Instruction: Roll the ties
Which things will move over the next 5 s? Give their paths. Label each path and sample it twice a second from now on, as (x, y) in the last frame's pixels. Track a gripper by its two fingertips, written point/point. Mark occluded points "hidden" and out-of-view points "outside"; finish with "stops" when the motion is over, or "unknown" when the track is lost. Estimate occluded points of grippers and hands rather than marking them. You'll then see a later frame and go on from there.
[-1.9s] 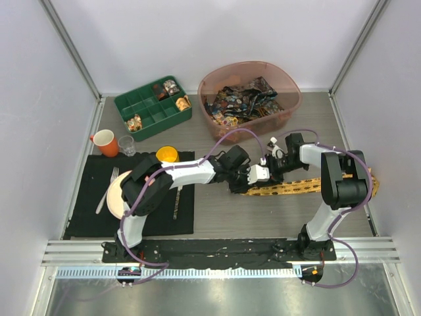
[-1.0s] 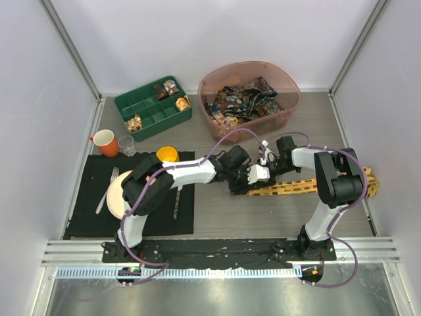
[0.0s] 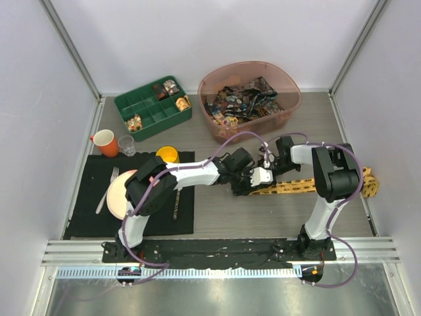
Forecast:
robot's left gripper: (246, 186)/(247, 194) (233, 185)/(235, 200) (232, 183)/(234, 199) (239, 188)/(240, 196) (239, 189)/(240, 195) (239, 189)/(240, 195) (239, 189)/(240, 195) (234, 184)/(238, 201) (240, 184)/(243, 196) stops

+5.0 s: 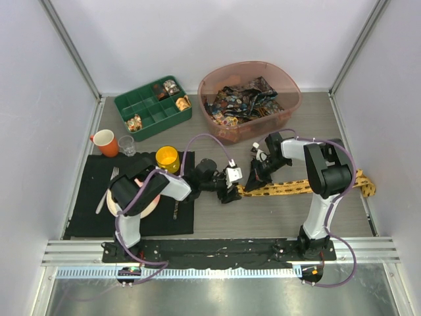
robot's left gripper: (239, 184)/(242, 198) (238, 187)/(241, 200) (242, 188)/(244, 195) (241, 187)/(242, 194) (236, 187)/(238, 194) (234, 185)/(235, 192) (234, 185)/(234, 192) (234, 185)/(234, 192) (227, 177)/(231, 195) (237, 176)/(241, 193) (244, 180)/(246, 197)
robot's right gripper: (247, 191)/(247, 191) (246, 191)/(246, 191) (246, 192)/(246, 192) (245, 192)/(245, 192) (241, 190)/(242, 190) (247, 184)/(250, 186) (240, 182)/(243, 185) (239, 186)/(239, 186) (245, 188)/(245, 188) stops

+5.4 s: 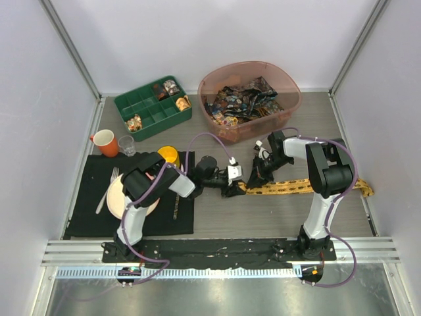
robot's left gripper: (245, 186)/(246, 193) (241, 184)/(242, 192) (240, 184)/(241, 191) (239, 184)/(240, 191) (237, 181)/(239, 196) (245, 177)/(248, 193) (250, 181)/(252, 195) (247, 185)/(248, 192) (238, 185)/(239, 193) stops
robot's right gripper: (248, 189)/(248, 189) (250, 184)/(255, 186) (239, 181)/(245, 185) (241, 185)/(241, 185) (249, 187)/(249, 187) (253, 188)/(253, 188) (254, 188)/(254, 188) (249, 188)/(250, 188) (244, 178)/(249, 181) (238, 183)/(242, 186) (240, 186)/(240, 186)

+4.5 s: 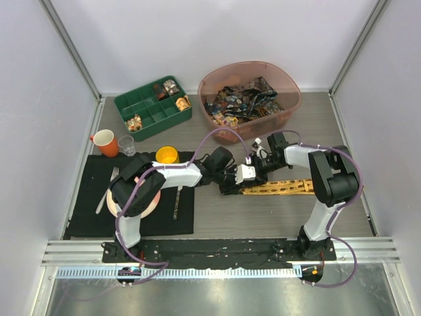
robot's left gripper: (238, 185)/(239, 193) (238, 184)/(239, 194) (240, 180)/(243, 195) (245, 185)/(246, 192) (242, 183)/(242, 191) (242, 183)/(242, 191) (241, 178)/(241, 193) (244, 178)/(246, 196) (250, 179)/(252, 197) (253, 184)/(252, 193) (248, 183)/(249, 190)
robot's right gripper: (238, 183)/(242, 186) (240, 186)/(240, 186) (249, 188)/(249, 188) (249, 187)/(249, 187) (249, 181)/(254, 183) (242, 185)/(244, 186) (248, 187)/(248, 187) (256, 190)/(256, 190) (256, 190)/(256, 190) (256, 190)/(256, 190) (260, 181)/(262, 182)

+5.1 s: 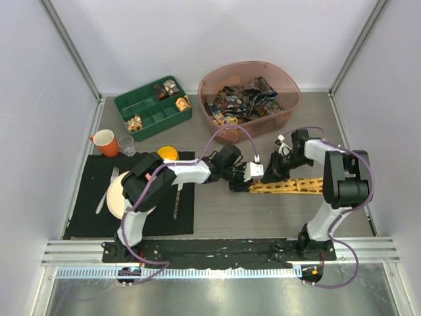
yellow patterned tie: (297, 186) (295, 186) (294, 186) (293, 186) (293, 186) (293, 186) (293, 186) (289, 186) (286, 184) stops
robot's left gripper: (248, 183)/(248, 190) (245, 183)/(246, 190) (244, 183)/(245, 190) (243, 183)/(244, 190) (242, 180)/(244, 193) (242, 177)/(245, 193) (248, 175)/(251, 192) (247, 180)/(248, 191) (242, 179)/(244, 189) stops
robot's right gripper: (261, 182)/(263, 183) (261, 188)/(263, 189) (246, 177)/(252, 181) (244, 183)/(246, 184) (248, 184)/(248, 184) (252, 185)/(252, 185) (257, 188)/(257, 188) (250, 186)/(250, 186) (245, 184)/(246, 184) (249, 175)/(254, 178) (246, 182)/(247, 182)

